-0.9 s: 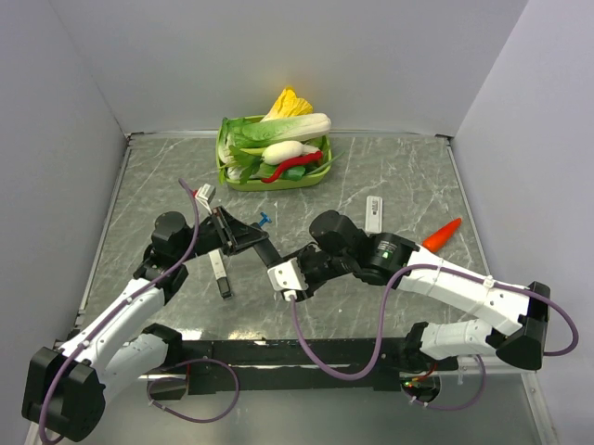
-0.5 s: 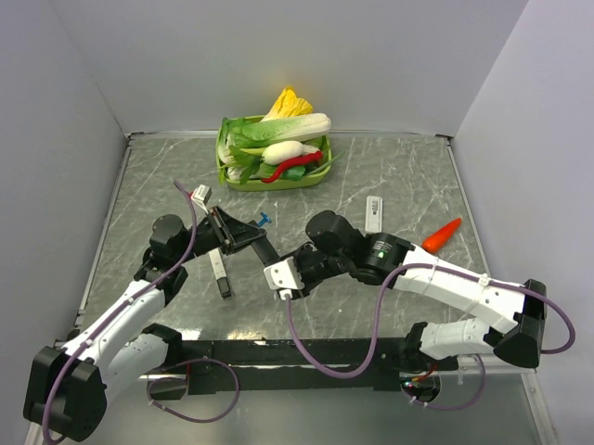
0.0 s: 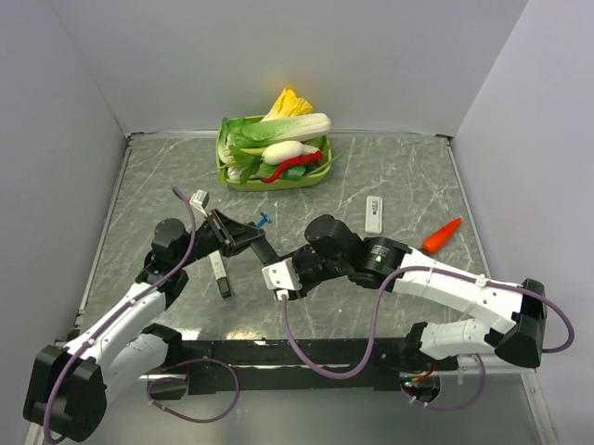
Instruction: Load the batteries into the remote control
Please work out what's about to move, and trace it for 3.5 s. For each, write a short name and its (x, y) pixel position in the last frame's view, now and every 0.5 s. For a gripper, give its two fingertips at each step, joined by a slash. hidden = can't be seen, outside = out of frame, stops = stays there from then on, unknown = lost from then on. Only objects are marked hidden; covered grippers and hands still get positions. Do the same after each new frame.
black remote control: (264, 248) (261, 246) (265, 249) (271, 253) (276, 266) (289, 269) stops
robot's left gripper: (264, 233)/(264, 231) (261, 232)/(261, 229) (262, 229)/(262, 227) (268, 228)/(269, 227) (274, 245)/(277, 243) (286, 253)/(295, 252) (263, 244)/(293, 242) (174, 205)/(204, 188)
robot's right gripper: (281, 283)/(276, 269) (277, 279)/(273, 267) (276, 276)/(272, 263) (280, 280)/(280, 243) (314, 247)/(339, 229) (333, 248)/(364, 243) (360, 242)/(394, 243) (407, 229)/(442, 238)

